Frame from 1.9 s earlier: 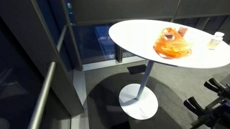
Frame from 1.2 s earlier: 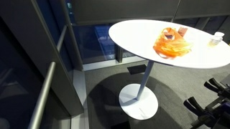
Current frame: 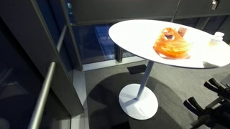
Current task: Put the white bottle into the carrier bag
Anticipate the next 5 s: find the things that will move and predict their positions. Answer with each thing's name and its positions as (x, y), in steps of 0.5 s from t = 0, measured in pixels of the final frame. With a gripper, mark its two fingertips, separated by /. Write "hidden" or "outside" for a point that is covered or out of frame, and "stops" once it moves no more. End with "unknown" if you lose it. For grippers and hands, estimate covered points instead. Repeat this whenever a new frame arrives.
white bottle: (215, 41) (215, 41) (215, 41) (215, 41) (215, 41) (215, 41) (215, 41) (215, 40) (213, 38) (209, 30) (209, 22)
gripper: outside/(215, 9) (229, 14)/(210, 17) (229, 15)/(210, 18) (229, 20)/(210, 23) (227, 27)/(209, 29) (227, 32)/(209, 33) (228, 35)/(210, 36) (224, 37)/(212, 38) (220, 35)/(212, 36) (216, 27)/(208, 28) (218, 15)/(209, 17)

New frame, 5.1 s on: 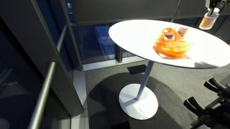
white bottle: (209, 19) (206, 18) (203, 17) (202, 18) (196, 21) (185, 29) (177, 36) (172, 37) (167, 38) (165, 38) (164, 38)
gripper: (218, 13)/(210, 15) (213, 8)/(206, 11) (212, 8)/(206, 10) (211, 9)/(206, 11) (204, 13)/(199, 16) (192, 21)/(188, 23) (182, 29)/(178, 32) (172, 29)/(168, 31) (168, 30)/(164, 32) (168, 33)/(164, 35) (171, 29)/(163, 33)

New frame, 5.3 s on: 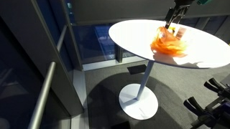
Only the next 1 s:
gripper: (176, 24)/(167, 28) (193, 15)/(182, 19) (213, 3)/(201, 4)

